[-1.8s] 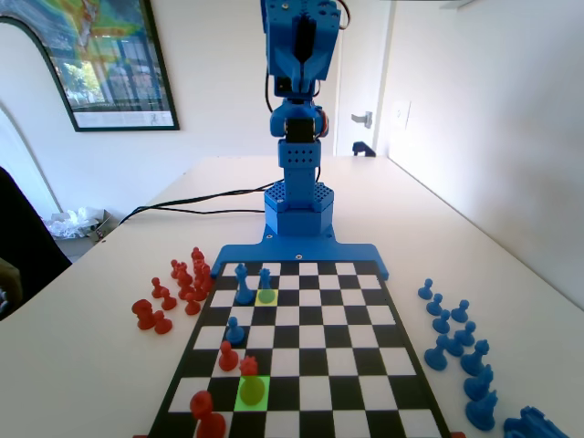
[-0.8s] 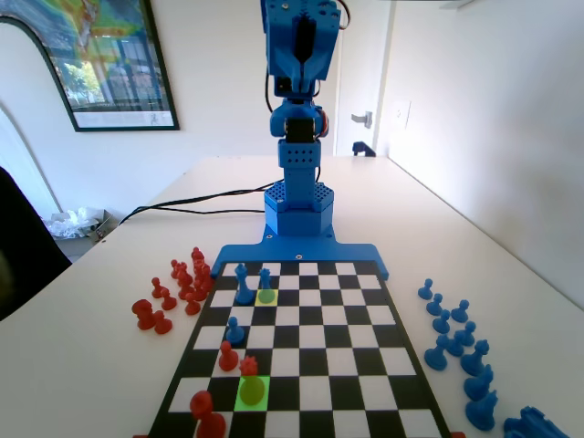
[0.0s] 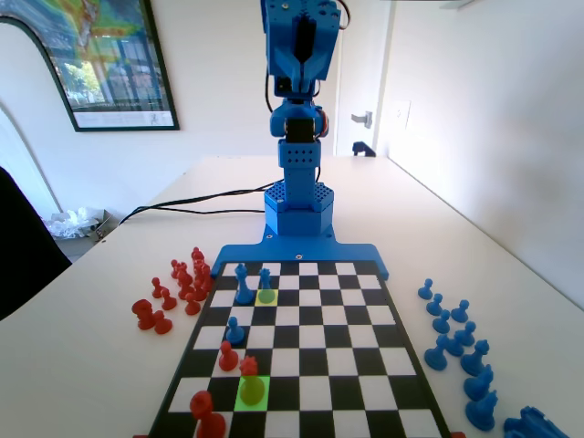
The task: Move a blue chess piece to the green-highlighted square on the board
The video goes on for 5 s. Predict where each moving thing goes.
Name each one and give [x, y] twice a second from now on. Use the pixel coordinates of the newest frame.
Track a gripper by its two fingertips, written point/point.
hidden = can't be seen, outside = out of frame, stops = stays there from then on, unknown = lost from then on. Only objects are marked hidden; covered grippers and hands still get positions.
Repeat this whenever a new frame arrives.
gripper: [295, 113]/[299, 114] [295, 113]/[296, 113] [295, 114]/[295, 114] [279, 103]/[279, 103] [247, 188]/[247, 188] [224, 293]/[233, 294] [235, 342]/[260, 344] [241, 374]/[263, 376] [246, 391]/[268, 392] [255, 399]/[276, 400] [251, 404]/[272, 404]

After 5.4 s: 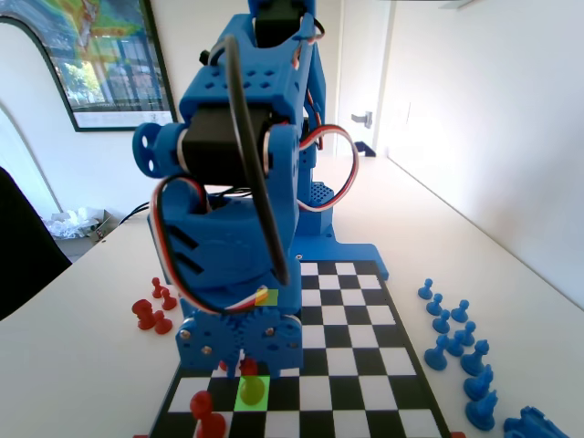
red chess queen: [251, 381] [251, 381] [252, 368] [232, 331] [197, 276] [195, 208] [184, 202] [182, 215] [175, 233] [178, 248] [183, 251]
gripper: [253, 401]/[274, 400] [251, 402]/[263, 402] [249, 389]/[256, 389] [231, 353]/[238, 354] [194, 257]/[199, 257] [195, 206]/[199, 206] [180, 213]/[183, 213] [179, 221]/[181, 222] [165, 244]/[167, 245] [178, 259]/[180, 261] [178, 258]/[180, 260]

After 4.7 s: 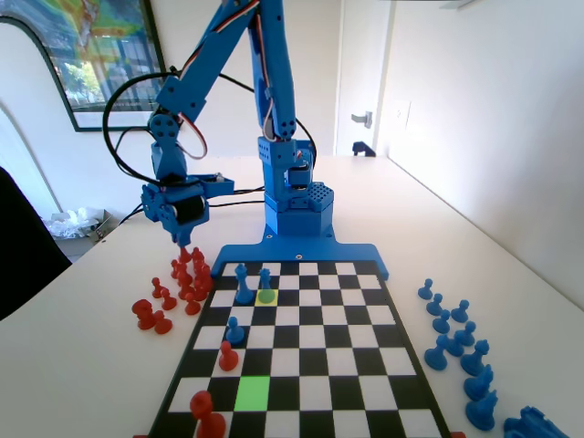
gripper: [178, 260]/[180, 261] [178, 259]/[180, 260] [176, 261]/[180, 263] [187, 260]/[194, 264] [179, 238]/[185, 240] [188, 249]/[196, 251] [227, 285]/[239, 286] [262, 296]/[272, 296] [271, 277]/[283, 273] [258, 289]/[269, 280] [264, 297]/[274, 288]

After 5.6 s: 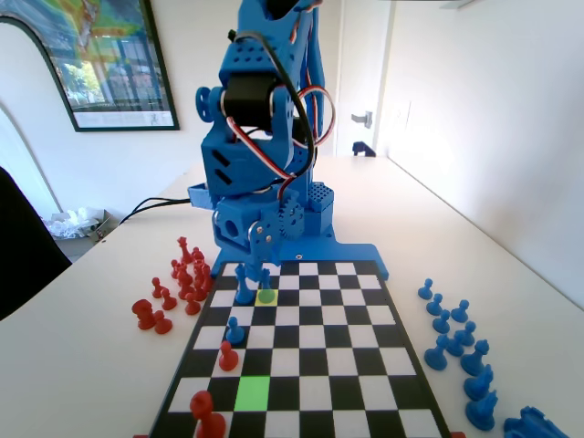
blue chess queen: [266, 286] [266, 286] [266, 286] [266, 286] [266, 286] [267, 284] [271, 275] [278, 261] [267, 300] [252, 351] [247, 372]
gripper: [265, 295]/[275, 287] [264, 297]/[274, 289] [266, 299]/[276, 290] [264, 303]/[270, 298] [262, 310]/[265, 308] [264, 309]/[267, 306] [271, 291]/[274, 288] [273, 276]/[276, 273] [257, 294]/[263, 292] [236, 368]/[242, 367] [228, 401]/[235, 400]

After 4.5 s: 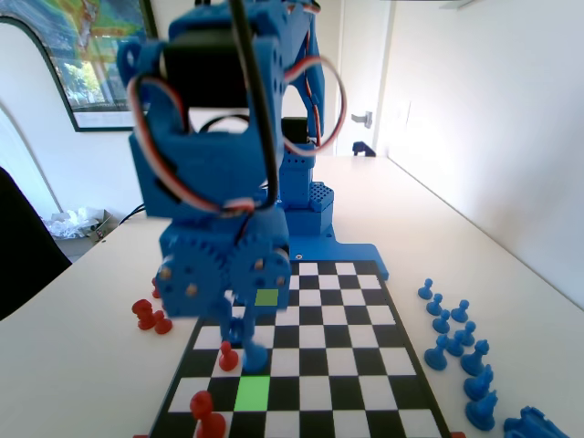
blue chess queen: [252, 351] [247, 372] [245, 379] [246, 380] [246, 381] stops
gripper: [236, 368]/[242, 367] [228, 401]/[235, 400] [230, 402]/[237, 401] [233, 396]/[239, 394] [232, 400]/[238, 399] [230, 405]/[241, 403] [231, 405]/[256, 401] [245, 407]/[276, 402] [264, 368]/[296, 363] [263, 295]/[270, 294] [276, 172]/[276, 172]

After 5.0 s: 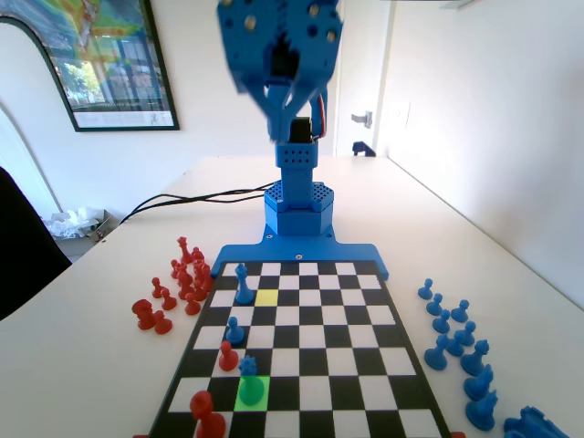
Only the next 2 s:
gripper: [276, 172]/[276, 172] [296, 128]/[296, 128] [300, 134]/[300, 134] [293, 112]/[294, 112] [293, 112]/[294, 112]

